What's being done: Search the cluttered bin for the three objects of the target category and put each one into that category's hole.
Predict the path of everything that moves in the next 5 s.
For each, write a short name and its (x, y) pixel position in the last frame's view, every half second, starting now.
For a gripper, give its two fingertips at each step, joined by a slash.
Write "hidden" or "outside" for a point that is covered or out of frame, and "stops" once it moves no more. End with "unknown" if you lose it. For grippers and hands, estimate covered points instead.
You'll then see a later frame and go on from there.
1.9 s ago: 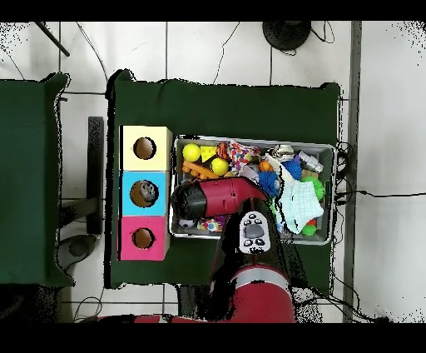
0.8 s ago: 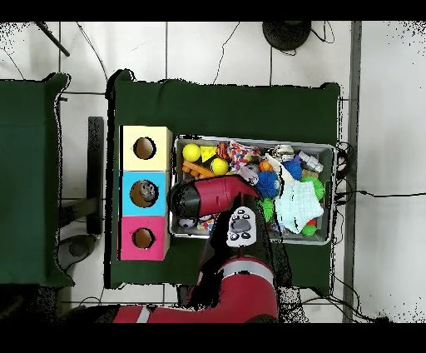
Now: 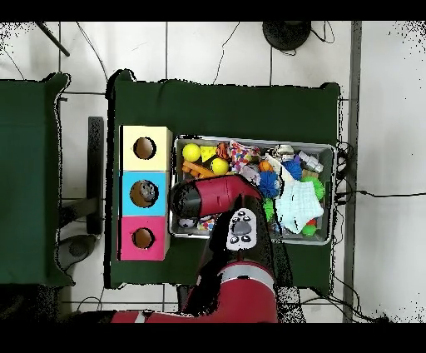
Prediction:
gripper: (211, 188)/(222, 193) (211, 188)/(222, 193) (210, 185)/(221, 191) (206, 184)/(217, 189) (201, 189)/(212, 194) (200, 189)/(210, 195) (200, 189)/(210, 194) (199, 189)/(210, 195) (200, 185)/(211, 191) (201, 174)/(212, 181) (201, 169)/(211, 175)

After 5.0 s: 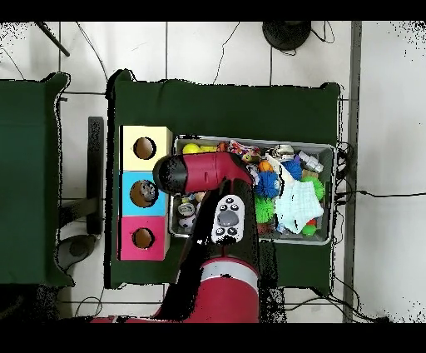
silver drink can: (186, 210) (186, 210) (186, 210) hidden hidden hidden hidden (186, 219) stops
gripper: (201, 169)/(212, 175) (196, 164)/(207, 170) (191, 169)/(202, 174) (192, 192)/(202, 197) (193, 195)/(202, 199) (202, 197)/(202, 197) (205, 196)/(205, 196) (200, 194)/(210, 200) (198, 191)/(209, 198) (203, 187)/(214, 194) (198, 193)/(209, 200)

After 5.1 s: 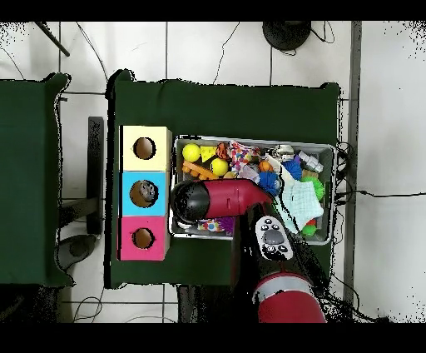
gripper: (196, 196)/(207, 202) (190, 202)/(201, 208) (191, 202)/(202, 208) (189, 193)/(200, 199) (190, 190)/(201, 195) (190, 188)/(202, 192) (191, 187)/(202, 191) stops

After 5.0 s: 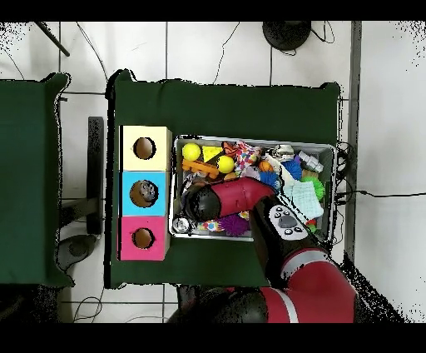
gripper: (193, 185)/(204, 189) (199, 187)/(199, 187) (204, 185)/(204, 185) (206, 184)/(217, 188) (209, 179)/(220, 185) (214, 166)/(225, 172) (208, 159)/(219, 164) (206, 160)/(217, 165) (213, 160)/(223, 166) (211, 160)/(221, 167) (206, 155)/(216, 163)

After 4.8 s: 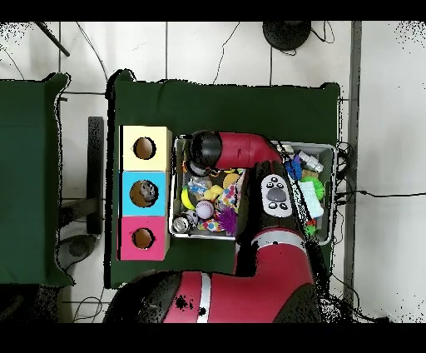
gripper: (208, 157)/(218, 164) (205, 153)/(216, 160) (203, 152)/(214, 159) (197, 162)/(207, 169) (192, 173)/(203, 179) (191, 180)/(201, 186) (194, 185)/(204, 189) (198, 181)/(208, 186) (201, 178)/(211, 183) (202, 177)/(212, 182) (208, 175)/(218, 179)

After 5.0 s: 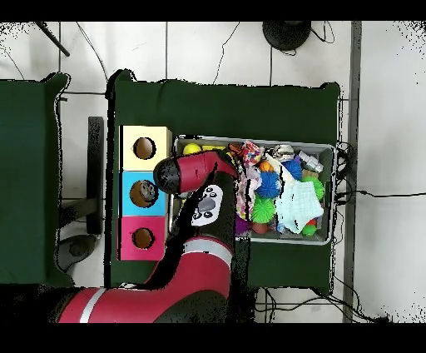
multicoloured polka-dot cloth: (253, 154) (253, 154) (256, 153) (262, 148) (264, 146) (264, 146) (264, 146) (264, 146) (263, 146) (258, 147) (258, 147)
gripper: (208, 175)/(218, 179) (209, 174)/(219, 178) (217, 172)/(227, 177) (239, 170)/(249, 175) (248, 168)/(259, 174) (248, 168)/(259, 174) (247, 168)/(256, 173) (247, 169)/(253, 172) (243, 169)/(249, 173) (232, 173)/(238, 178) (214, 168)/(220, 173)

